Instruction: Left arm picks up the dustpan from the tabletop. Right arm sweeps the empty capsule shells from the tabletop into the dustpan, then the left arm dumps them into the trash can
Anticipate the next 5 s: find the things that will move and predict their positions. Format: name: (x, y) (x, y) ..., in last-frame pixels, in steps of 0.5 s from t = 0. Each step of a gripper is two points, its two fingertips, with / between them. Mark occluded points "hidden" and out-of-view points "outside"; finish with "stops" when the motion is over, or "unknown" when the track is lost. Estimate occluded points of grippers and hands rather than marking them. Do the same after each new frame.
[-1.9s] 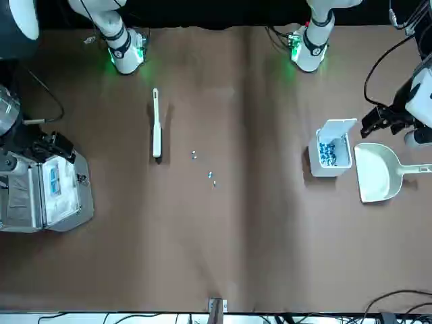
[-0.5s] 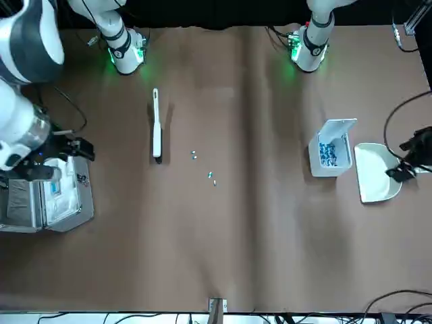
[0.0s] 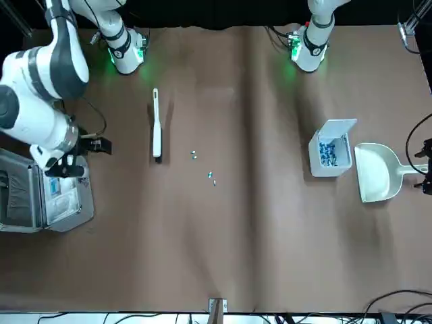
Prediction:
pale green dustpan: (385, 172) (385, 172) (385, 172) (385, 172) (385, 172) (386, 170) (391, 172) (387, 170) (376, 165) (365, 159) (351, 160)
left gripper: (111, 153)/(111, 141) (119, 138)/(118, 127) (127, 125)/(127, 115) (146, 122)/(145, 112) (159, 120)/(158, 112) (164, 117)/(164, 110) (165, 113)/(164, 107) (165, 111)/(165, 104) (165, 110)/(164, 103) stops
right gripper: (414, 186)/(415, 155) (416, 183)/(414, 155) (416, 180)/(413, 154) (413, 180)/(410, 155) (414, 177)/(412, 160) (416, 174)/(415, 164) (425, 176)/(425, 167) (424, 173)/(424, 164) (414, 168)/(414, 158) (404, 162)/(404, 151) (387, 161)/(387, 152)

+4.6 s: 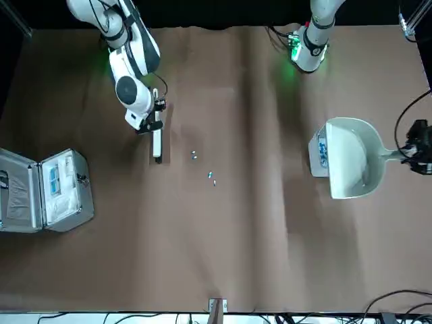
white hand brush: (157, 127) (157, 127) (157, 127) (157, 127) (157, 127) (158, 127) (159, 127) (159, 129) (158, 131) (156, 135) (158, 140)
pale green dustpan: (362, 158) (348, 160) (333, 163) (317, 166) (304, 169) (293, 170) (283, 171) (269, 171) (257, 168) (245, 164) (238, 165)
left gripper: (165, 109)/(164, 101) (164, 108)/(160, 103) (163, 108)/(156, 105) (162, 108)/(154, 107) (161, 108)/(154, 108) (160, 108)/(154, 108) (160, 108)/(154, 108) (160, 109)/(153, 109) (160, 111)/(153, 111) (159, 114)/(152, 114) (163, 119)/(156, 118)
right gripper: (402, 161)/(402, 150) (384, 162)/(383, 152) (365, 163)/(365, 154) (347, 165)/(347, 157) (334, 167)/(333, 160) (320, 168)/(319, 161) (307, 168)/(306, 162) (291, 166)/(290, 160) (277, 164)/(276, 158) (264, 162)/(264, 156) (257, 164)/(257, 158)

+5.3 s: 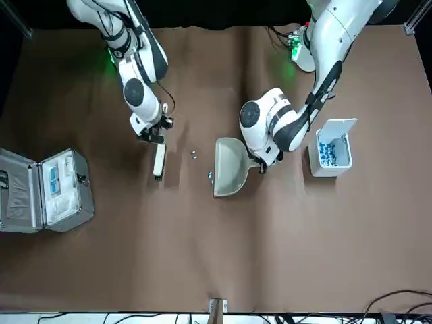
white hand brush: (161, 143) (169, 145) (177, 147) (185, 148) (194, 148) (198, 152) (203, 155) (208, 153) (212, 152) (217, 150) (221, 149)
blue-white capsule shell: (194, 157) (194, 157) (194, 157) (194, 157) hidden hidden hidden hidden hidden hidden (227, 165)
blue-white capsule shell: (210, 175) (210, 175) (210, 175) (210, 175) (210, 175) (210, 175) (210, 175) hidden hidden hidden (227, 175)
left gripper: (167, 123)/(161, 122) (176, 128)/(169, 127) (184, 132)/(177, 131) (193, 134)/(186, 132) (202, 133)/(195, 131) (206, 136)/(199, 135) (210, 139)/(203, 138) (215, 137)/(208, 135) (219, 135)/(212, 134) (223, 134)/(217, 132) (226, 133)/(221, 131)

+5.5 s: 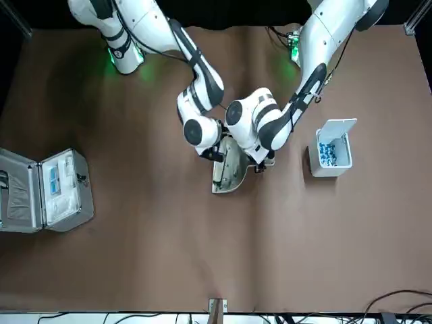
white hand brush: (221, 151) (222, 147) (221, 146) (221, 146) (221, 146) (216, 145) (184, 151) (154, 155) (146, 145) (155, 129) (157, 122)
pale green dustpan: (234, 164) (234, 164) (234, 164) (234, 166) (235, 168) (236, 171) (234, 179) (231, 183) (240, 180) (270, 174) (294, 173)
blue-white capsule shell: (228, 148) hidden hidden hidden hidden (227, 155) (226, 164) (225, 181) (243, 190) (271, 186) (294, 186)
blue-white capsule shell: (227, 165) hidden hidden hidden (228, 169) (229, 172) (229, 177) (236, 189) (244, 194) (272, 192) (295, 192)
blue-white capsule shell: (235, 173) (234, 175) (232, 177) (232, 178) (233, 180) (234, 182) (234, 190) (236, 198) (243, 202) (271, 200) (294, 200)
blue-white capsule shell: (224, 180) (226, 183) (226, 185) (227, 186) (227, 187) (229, 188) (229, 199) (228, 209) (241, 209) (269, 207) (292, 208)
left gripper: (226, 134)/(222, 130) (227, 134)/(224, 128) (225, 133)/(223, 126) (224, 133)/(222, 126) (223, 132)/(222, 125) (218, 132)/(217, 124) (186, 133)/(186, 125) (157, 139)/(156, 132) (149, 129)/(149, 122) (157, 113)/(153, 108) (160, 107)/(154, 103)
right gripper: (252, 165)/(252, 159) (252, 165)/(252, 159) (252, 166)/(252, 160) (253, 167)/(253, 161) (254, 169)/(254, 163) (256, 172)/(256, 165) (257, 178)/(257, 171) (259, 183)/(259, 176) (273, 188)/(273, 178) (303, 187)/(304, 176) (326, 190)/(329, 177)

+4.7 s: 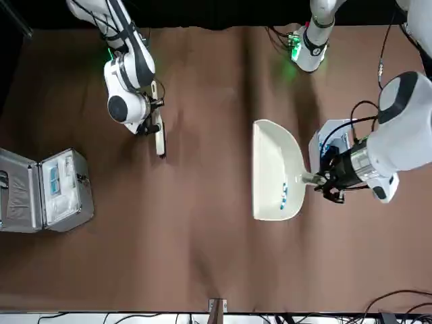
white hand brush: (159, 121) (156, 123) (155, 127) (154, 131) stops
pale green dustpan: (284, 171) (304, 173) (335, 160) (356, 154) (367, 147) (374, 146) (375, 146) (376, 146) (374, 155) (373, 160) (372, 157)
blue-white capsule shell: (284, 185) (303, 186) (333, 178) (353, 173) (364, 167) (371, 164) (372, 153) (372, 142) (362, 142) (354, 147) (347, 141)
blue-white capsule shell: (286, 190) (304, 192) (333, 183) (353, 177) (364, 172) (372, 169) (374, 158) (376, 147) (369, 147) (359, 150) (351, 144)
blue-white capsule shell: (284, 199) (303, 201) (332, 192) (352, 186) (364, 180) (372, 176) (375, 165) (379, 154) (375, 154) (364, 153) (354, 147)
blue-white capsule shell: (282, 207) (301, 209) (331, 199) (351, 193) (362, 186) (370, 182) (376, 171) (381, 161) (379, 160) (368, 156) (357, 149)
left gripper: (161, 105)/(155, 102) (160, 108)/(153, 105) (159, 111)/(153, 108) (159, 115)/(153, 112) (160, 119)/(155, 114) (160, 121)/(160, 114) (153, 123)/(152, 114) (145, 124)/(145, 115) (120, 132)/(118, 120) (106, 141)/(105, 127) (82, 147)/(81, 132)
right gripper: (317, 187)/(319, 175) (335, 191)/(338, 178) (366, 187)/(370, 173) (386, 183)/(391, 169) (399, 179)/(404, 165) (408, 177)/(413, 163) (415, 176)/(419, 163) (422, 175)/(425, 162) (424, 176)/(426, 163) (423, 171)/(424, 157) (422, 163)/(422, 150)

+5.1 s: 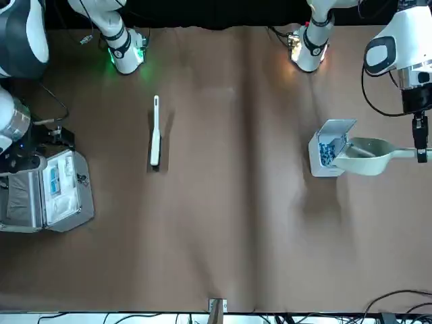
pale green dustpan: (371, 156) (373, 152) (369, 151) (362, 150) (362, 151) (370, 160) (378, 173) (386, 173) (408, 162) (411, 167) (412, 180)
left gripper: (74, 149)/(73, 134) (69, 150)/(67, 135) (67, 150)/(66, 135) (67, 150)/(66, 135) (67, 152)/(65, 137) (67, 153)/(66, 138) (67, 153)/(66, 138) (67, 153)/(66, 138) (67, 153)/(66, 138) (67, 154)/(65, 139) (63, 157)/(63, 142)
right gripper: (422, 161)/(421, 148) (424, 156)/(424, 142) (420, 156)/(419, 142) (409, 158)/(408, 145) (408, 160)/(408, 146) (419, 173)/(419, 159) (430, 196)/(429, 181) outside outside outside outside

